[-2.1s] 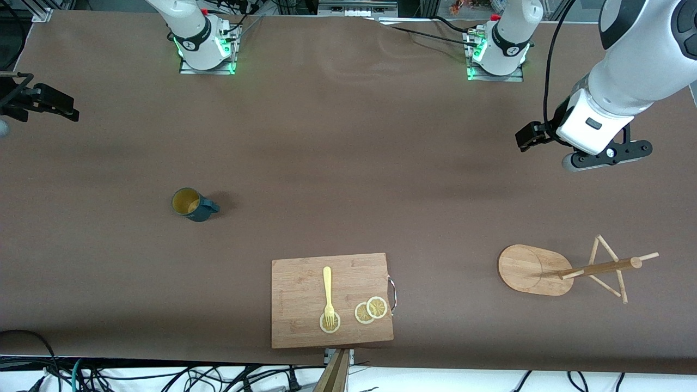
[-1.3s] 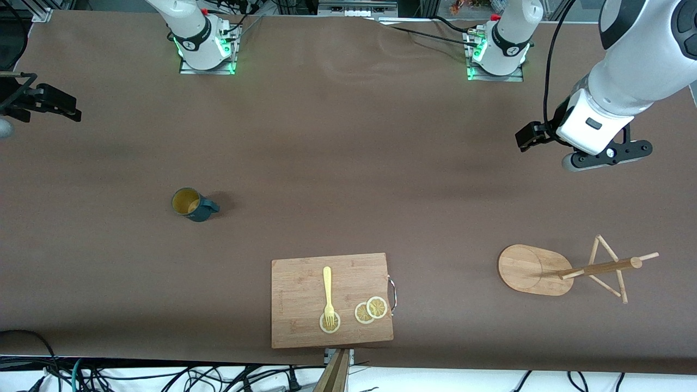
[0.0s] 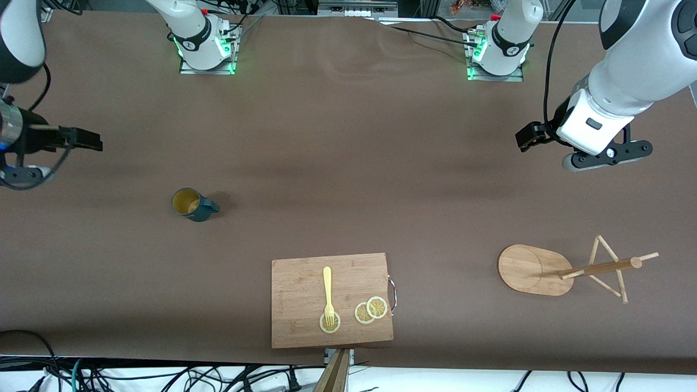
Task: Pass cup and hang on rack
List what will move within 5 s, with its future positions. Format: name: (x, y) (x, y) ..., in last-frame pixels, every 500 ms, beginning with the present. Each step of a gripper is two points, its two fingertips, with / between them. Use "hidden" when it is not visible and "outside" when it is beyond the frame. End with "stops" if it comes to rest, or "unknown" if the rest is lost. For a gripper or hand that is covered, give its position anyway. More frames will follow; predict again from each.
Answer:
teal mug with yellow interior: (194, 205) (194, 205) (194, 205) (194, 205) (194, 205) (203, 205) (247, 207) (292, 209) (355, 195) (383, 178) (396, 169)
robot's left gripper: (524, 145)/(565, 138) (524, 145)/(565, 138) (524, 145)/(565, 138) (519, 152)/(560, 145) (543, 129)/(586, 124) (547, 112)/(589, 107) (509, 141)/(542, 138) (514, 140)/(541, 152) (535, 133)/(546, 159) (514, 142)/(514, 172) (469, 155)/(469, 184)
robot's right gripper: (57, 148)/(100, 148) (114, 187)/(150, 186) (140, 195)/(173, 196) (154, 194)/(183, 196) (157, 199)/(184, 201) (169, 201)/(177, 202) (185, 212)/(187, 212) (271, 208)/(272, 208) (339, 190)/(340, 190) (366, 173)/(368, 173) (379, 164)/(382, 164)

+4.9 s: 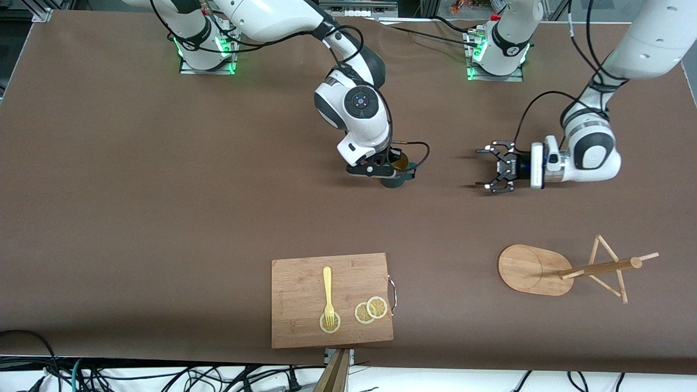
teal mug with yellow interior: (396, 169) (395, 169) (394, 170) (394, 170) (394, 170) (390, 172) (390, 172) (417, 176) (480, 169) (537, 175) (555, 195)
robot's left gripper: (476, 153)/(476, 182) (446, 162)/(448, 191) (421, 169)/(424, 198) (414, 170)/(416, 198) (408, 165)/(410, 193) (402, 170)/(404, 190) (400, 177)/(401, 183) (425, 186)/(425, 192) (494, 174)/(494, 181) (554, 179)/(554, 185) (572, 197)/(571, 202)
robot's right gripper: (379, 165)/(381, 165) (371, 163)/(389, 165) (324, 170)/(358, 171) (210, 196)/(249, 192) (89, 179)/(135, 171) outside/(44, 136) outside/(39, 123) (6, 120)/(55, 118) stops

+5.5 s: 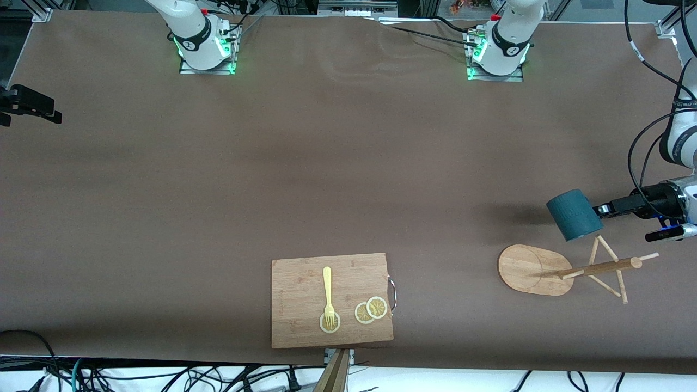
teal mug with yellow interior: (574, 215) (581, 218) (614, 211) (626, 215) (623, 217) (612, 218) (602, 220) (598, 229) (599, 237) (594, 242) (591, 245)
robot's left gripper: (587, 213)/(583, 214) (589, 218)/(584, 218) (596, 217)/(594, 217) (600, 219)/(599, 219) (594, 219)/(593, 218) (587, 205)/(586, 205) (586, 210)/(584, 209) (574, 227)/(573, 226) (579, 232)/(577, 231) (580, 233)/(579, 232) (590, 240)/(576, 230)

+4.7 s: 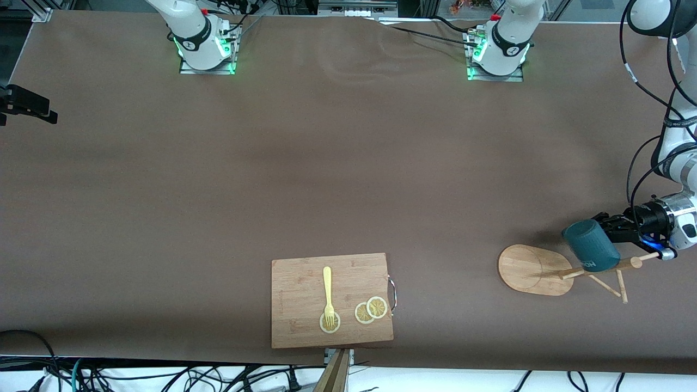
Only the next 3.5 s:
robot's left gripper: (584, 238)/(578, 234) (596, 239)/(578, 226) (620, 204)/(616, 200) (680, 147)/outside (616, 75)/(660, 77) (572, 110)/(611, 108) (578, 117)/(619, 115) (574, 134)/(617, 134)

